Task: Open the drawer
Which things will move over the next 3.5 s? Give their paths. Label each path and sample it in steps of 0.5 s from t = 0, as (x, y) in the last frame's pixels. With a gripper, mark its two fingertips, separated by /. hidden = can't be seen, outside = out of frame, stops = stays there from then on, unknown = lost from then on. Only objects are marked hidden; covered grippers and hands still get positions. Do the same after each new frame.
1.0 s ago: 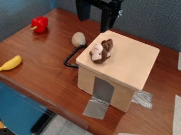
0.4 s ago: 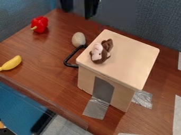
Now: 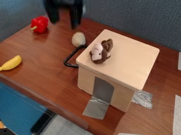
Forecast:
wooden drawer with red front and black handle: (112, 70) (112, 70) (112, 70) (112, 70) (110, 69) (92, 61) (84, 58) (83, 57)
black robot gripper: (54, 23)/(74, 29) (58, 37)/(77, 41) (63, 51)/(81, 53) (66, 59)/(81, 62) (66, 59)/(70, 60) (46, 50)/(51, 52) (37, 43)/(43, 44) (35, 35)/(44, 37)

